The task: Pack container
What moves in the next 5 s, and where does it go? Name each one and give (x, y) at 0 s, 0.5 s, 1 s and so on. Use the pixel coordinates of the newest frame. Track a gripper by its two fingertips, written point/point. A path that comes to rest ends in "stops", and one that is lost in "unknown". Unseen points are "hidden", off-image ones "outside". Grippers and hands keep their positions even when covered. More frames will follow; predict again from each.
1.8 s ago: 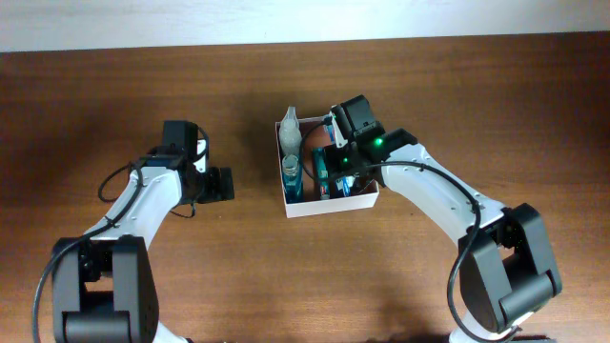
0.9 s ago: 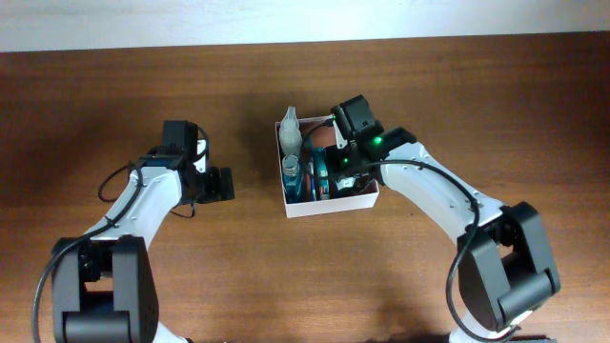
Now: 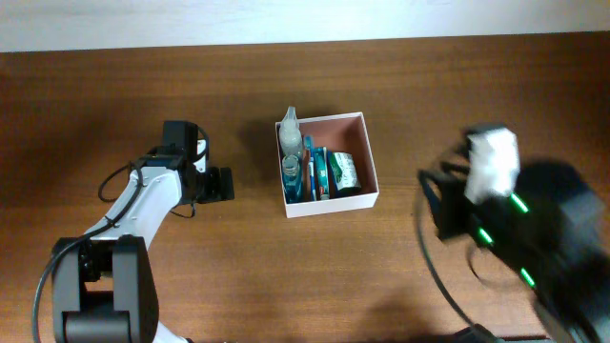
robot's right gripper: (426, 178)/(443, 174) (499, 288)/(523, 277) outside outside outside (477, 287)/(533, 265) (418, 221)/(467, 205) (421, 205)/(469, 197) (419, 204)/(466, 199) (416, 211)/(463, 206) (416, 211)/(463, 206)

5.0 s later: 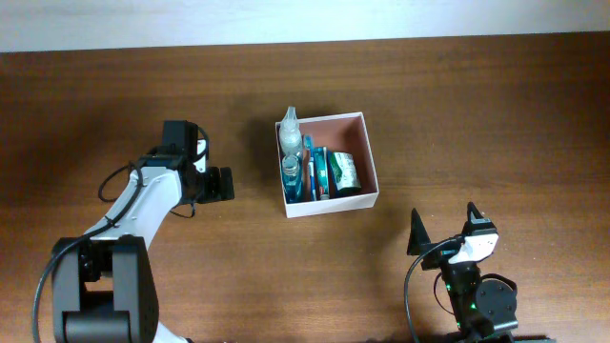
robot's left gripper: (188, 197)/(230, 190) (188, 197)/(230, 190) (177, 176)/(222, 170) (142, 183)/(199, 178) (142, 236)/(198, 233) (154, 238)/(207, 235) (150, 213)/(203, 212) (155, 220)/(206, 218) stops

